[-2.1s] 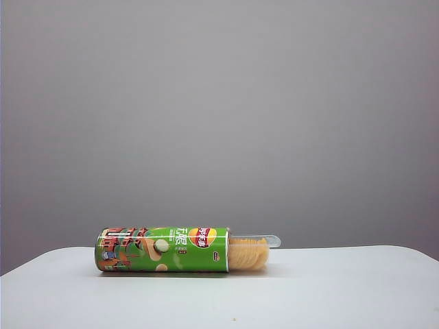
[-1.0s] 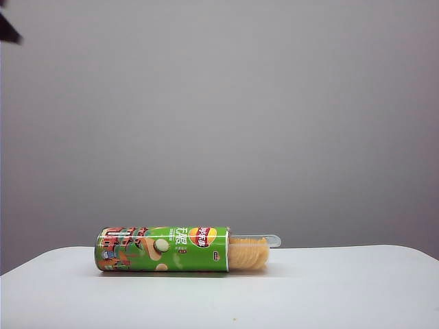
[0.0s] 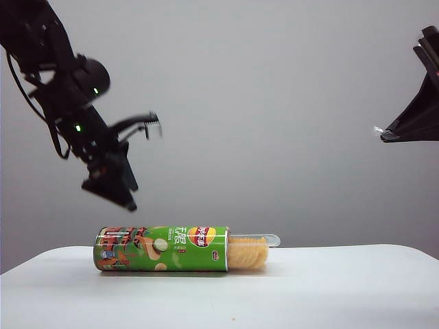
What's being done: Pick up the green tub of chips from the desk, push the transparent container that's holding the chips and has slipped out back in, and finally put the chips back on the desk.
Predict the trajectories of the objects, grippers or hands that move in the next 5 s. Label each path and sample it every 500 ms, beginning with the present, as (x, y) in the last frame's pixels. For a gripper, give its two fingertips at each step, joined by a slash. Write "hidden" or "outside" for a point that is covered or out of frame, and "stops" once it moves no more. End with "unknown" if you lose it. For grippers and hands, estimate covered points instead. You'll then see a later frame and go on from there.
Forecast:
green tub of chips: (162, 249) (162, 248) (165, 245) (177, 223) (196, 163) (205, 152) (208, 150) (216, 150) (241, 144) (226, 153) (196, 195)
transparent container with chips: (209, 252) (209, 250) (211, 246) (226, 223) (250, 160) (261, 149) (261, 146) (254, 147) (247, 144) (228, 154) (198, 196)
robot's left gripper: (135, 187)/(133, 208) (133, 226)/(126, 253) (143, 251)/(137, 269) (154, 226)/(149, 241) (172, 169)/(168, 179) (175, 170)/(171, 179) (180, 169)/(176, 178) (193, 167)/(191, 177) (225, 158)/(229, 167) (214, 161)/(217, 170) (164, 195)/(166, 204)
robot's right gripper: (383, 137)/(385, 138) (376, 131)/(377, 133) (372, 150)/(373, 152) (371, 143)/(372, 144) (361, 113)/(368, 136) (353, 108)/(359, 131) (332, 118)/(335, 130) (321, 122)/(322, 125) (306, 118)/(307, 121) (313, 108)/(317, 124) (326, 104)/(327, 110)

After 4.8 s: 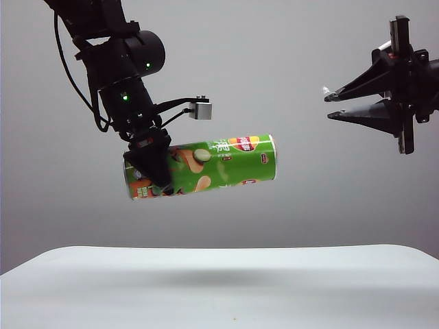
green tub of chips: (200, 167) (190, 232) (185, 263) (182, 265) stops
transparent container with chips: (202, 167) (192, 232) (187, 264) (185, 266) stops
robot's left gripper: (170, 182)/(172, 192) (155, 243)/(156, 253) (150, 277)/(151, 291) (141, 262)/(148, 283) (96, 186)/(102, 197) (34, 45)/(59, 49) outside outside outside outside outside
robot's right gripper: (325, 100)/(328, 116) (325, 97)/(326, 104) (325, 96)/(326, 103) (325, 95)/(326, 103) (326, 92)/(326, 96) (391, 94)/(392, 96) outside outside outside outside outside

